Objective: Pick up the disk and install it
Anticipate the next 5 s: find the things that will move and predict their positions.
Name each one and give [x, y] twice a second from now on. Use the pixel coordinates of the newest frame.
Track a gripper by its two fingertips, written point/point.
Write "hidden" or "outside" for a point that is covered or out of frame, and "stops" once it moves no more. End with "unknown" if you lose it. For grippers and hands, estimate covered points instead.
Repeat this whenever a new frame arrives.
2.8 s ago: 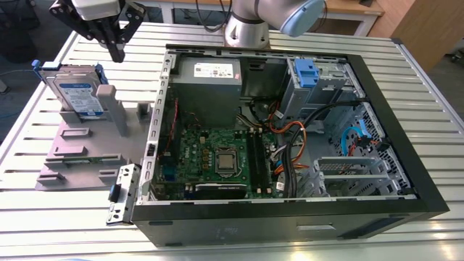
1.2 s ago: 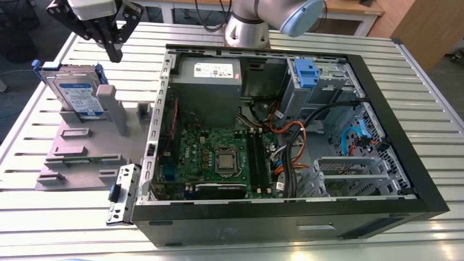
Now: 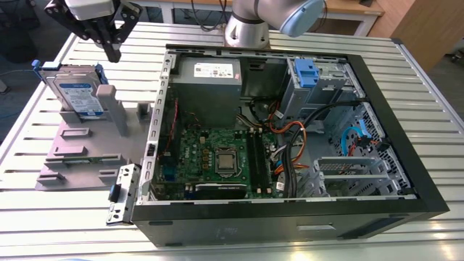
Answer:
gripper: [118, 60]/[118, 60] [117, 60]/[117, 60] [117, 60]/[116, 60] [116, 60]/[116, 60] [115, 60]/[115, 60] [114, 60]/[114, 60] [113, 60]/[113, 60] [113, 60]/[112, 60] [112, 60]/[111, 60] stops

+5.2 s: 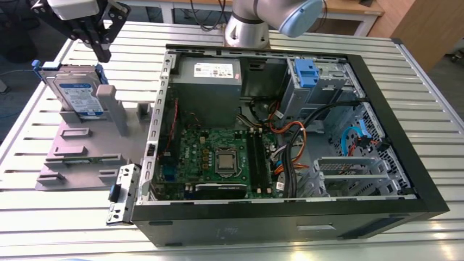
gripper: [108, 60]/[107, 60] [106, 60]/[106, 60] [105, 60]/[105, 60] [104, 60]/[104, 60] [104, 60]/[103, 60] [103, 60]/[103, 60] [100, 60]/[100, 60] [94, 63]/[94, 63] [91, 64]/[91, 64] stops

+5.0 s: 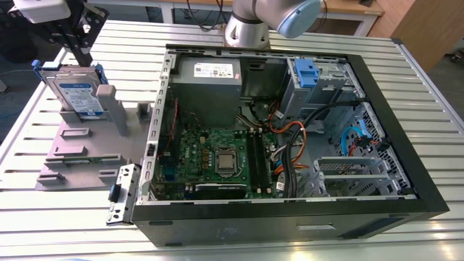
gripper: [89, 64]/[89, 64] [88, 64]/[88, 64] [87, 64]/[87, 64] [87, 64]/[86, 64] [86, 64]/[85, 64] [85, 64]/[85, 64] [83, 65]/[82, 65] [81, 65]/[81, 65] stops

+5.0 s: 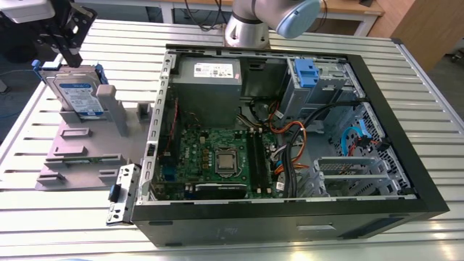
gripper: [79, 65]/[78, 65] [78, 65]/[78, 65] [77, 65]/[77, 65] [77, 65]/[76, 65] [76, 65]/[75, 65] [74, 65]/[74, 65] [69, 65]/[69, 65] [68, 65]/[68, 65] [66, 65]/[66, 65] [64, 65]/[64, 65] [62, 65]/[62, 65]

